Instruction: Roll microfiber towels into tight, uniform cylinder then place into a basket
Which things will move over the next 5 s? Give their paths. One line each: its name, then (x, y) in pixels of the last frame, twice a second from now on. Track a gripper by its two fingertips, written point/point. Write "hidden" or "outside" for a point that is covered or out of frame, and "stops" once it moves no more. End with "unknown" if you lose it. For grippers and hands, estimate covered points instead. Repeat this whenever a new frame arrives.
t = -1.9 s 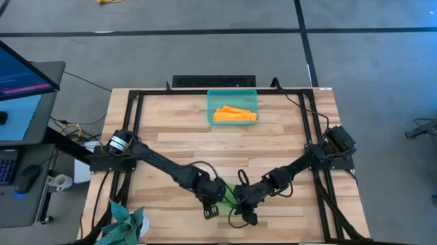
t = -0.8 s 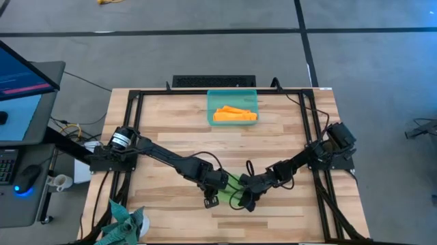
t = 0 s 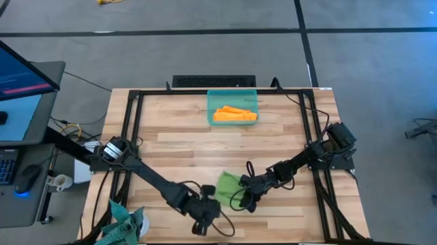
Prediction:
robot's left gripper: (216, 210)/(216, 214) (221, 201)/(220, 203) (224, 200)/(224, 203) (226, 192)/(226, 194) (224, 183)/(224, 185) (222, 185)/(222, 187) (222, 186)/(222, 188) (222, 187)/(222, 189) (222, 187)/(222, 189) (222, 187)/(223, 190) (229, 202)/(229, 205)
robot's right gripper: (242, 208)/(242, 207) (242, 208)/(242, 207) (243, 209)/(243, 209) (243, 210)/(243, 209) (243, 211)/(243, 210) (242, 212)/(243, 209) (250, 200)/(251, 196) (245, 197)/(247, 192) (244, 205)/(245, 201) stops

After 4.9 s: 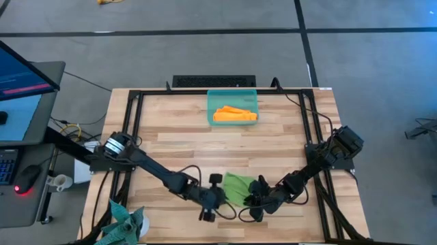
robot's left gripper: (229, 199)/(229, 201) (229, 195)/(228, 197) (232, 194)/(232, 197) (227, 190)/(227, 192) (223, 196)/(224, 198) stops
robot's right gripper: (246, 205)/(247, 201) (245, 205)/(247, 201) (245, 205)/(247, 201) (245, 205)/(247, 201) (245, 205)/(246, 200) (254, 202)/(254, 196) (257, 202)/(256, 196) (252, 208)/(251, 203) (250, 219)/(247, 214) (248, 216)/(244, 205) (250, 208)/(248, 197)

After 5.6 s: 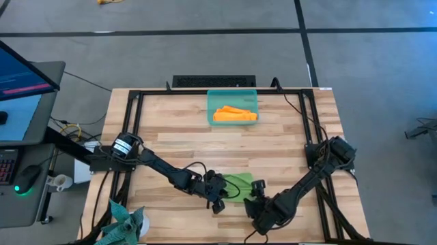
robot's left gripper: (225, 193)/(226, 195) (225, 193)/(226, 195) (225, 194)/(226, 196) (224, 194)/(224, 196) (219, 187)/(219, 189) (220, 188)/(221, 195) (223, 192)/(222, 201) (223, 189)/(222, 197) (224, 189)/(223, 197) (223, 186)/(223, 190) (219, 198)/(219, 199)
robot's right gripper: (252, 206)/(250, 194) (251, 203)/(250, 191) (249, 198)/(249, 194) (248, 197)/(249, 194) (248, 197)/(248, 194) (248, 196)/(248, 195) (247, 196)/(248, 194) (246, 196)/(247, 194) (246, 196)/(247, 194) (247, 197)/(247, 195) (248, 202)/(248, 201)

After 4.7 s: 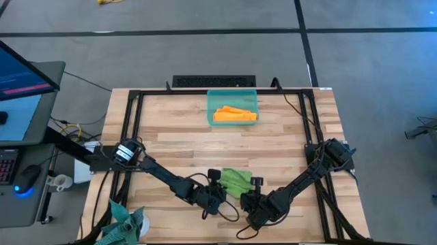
green microfiber towel: (236, 184) (234, 191) (235, 191) (238, 189) (238, 202) (236, 204) (233, 202) (230, 201) stops
robot's left gripper: (223, 189)/(223, 189) (218, 205)/(218, 206) (222, 202)/(222, 203) (221, 198)/(221, 198) (218, 215)/(218, 216) (215, 212)/(215, 213) (214, 213)/(214, 213) (213, 212)/(213, 213) (206, 210)/(207, 214) (210, 217)/(209, 221) (222, 212)/(221, 216)
robot's right gripper: (248, 198)/(248, 197) (249, 205)/(249, 204) (257, 201)/(256, 199) (253, 199)/(253, 198) (254, 216)/(254, 214) (251, 219)/(251, 218) (248, 214)/(248, 213) (244, 206)/(244, 205) stops

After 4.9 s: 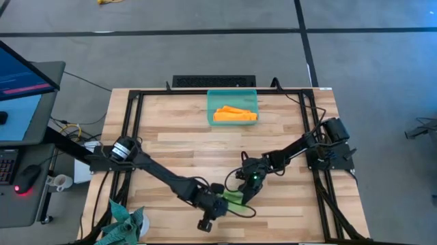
green microfiber towel: (229, 201) (229, 200) (231, 198) (232, 196) (233, 194) (236, 193) (238, 193) (239, 193) (239, 193) stops
robot's left gripper: (221, 213)/(220, 217) (223, 204)/(222, 208) (222, 205)/(221, 209) (221, 195)/(221, 199) (221, 190)/(220, 194) (223, 194)/(222, 198) (228, 187)/(227, 191) (227, 187)/(226, 191) (227, 188)/(226, 191) (228, 187)/(228, 191) (230, 186)/(231, 190)
robot's right gripper: (243, 204)/(244, 204) (243, 205)/(244, 204) (244, 205)/(244, 204) (244, 205)/(244, 204) (244, 205)/(244, 205) (245, 205)/(246, 204) (244, 203)/(245, 203) (245, 206)/(246, 205) (245, 207)/(247, 204) (256, 197)/(257, 191) (250, 207)/(250, 199)

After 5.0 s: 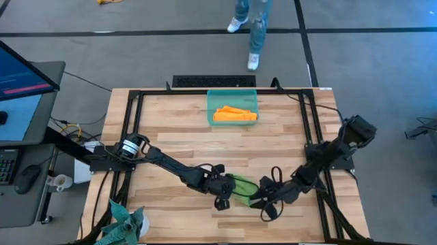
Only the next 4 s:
robot's right gripper: (250, 207)/(250, 199) (251, 216)/(249, 208) (247, 205)/(246, 199) (251, 202)/(252, 198) (253, 200)/(254, 196) (257, 206)/(258, 202) (245, 202)/(246, 196) (249, 199)/(251, 194) (249, 201)/(251, 197)

